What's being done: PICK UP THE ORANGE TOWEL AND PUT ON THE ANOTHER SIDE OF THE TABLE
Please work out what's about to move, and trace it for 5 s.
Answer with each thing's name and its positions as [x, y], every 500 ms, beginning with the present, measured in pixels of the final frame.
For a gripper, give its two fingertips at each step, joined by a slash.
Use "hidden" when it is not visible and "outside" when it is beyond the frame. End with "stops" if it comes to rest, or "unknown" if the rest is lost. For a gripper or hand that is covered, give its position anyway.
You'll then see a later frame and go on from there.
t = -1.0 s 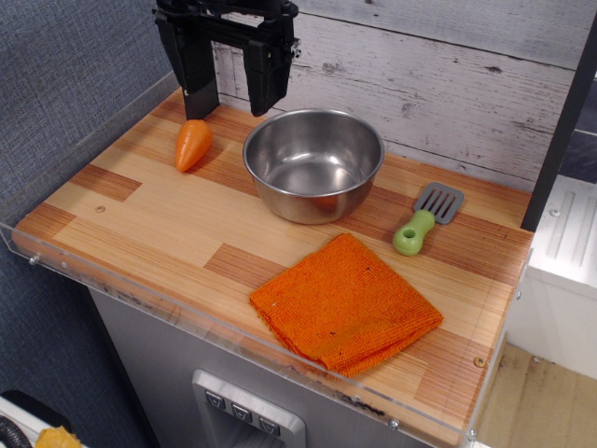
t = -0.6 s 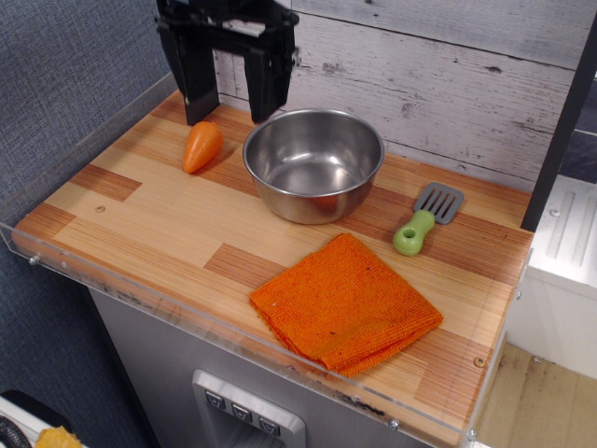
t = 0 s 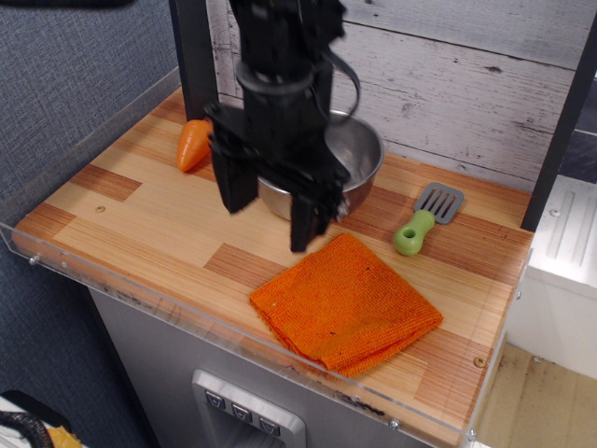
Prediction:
orange towel: [345, 305] [345, 305] [348, 307] [338, 305] [288, 285] [208, 252] [157, 228] [151, 226] [138, 232] stops
black robot gripper: [233, 211]/[298, 251] [282, 271]/[342, 313] [321, 299]/[377, 342] [310, 300]/[365, 342] [262, 286]/[316, 321] [183, 262]/[237, 286] [134, 231]/[187, 249] [125, 222]/[179, 240] [90, 191]/[149, 207] [92, 132]/[156, 145] [138, 110]/[208, 126]

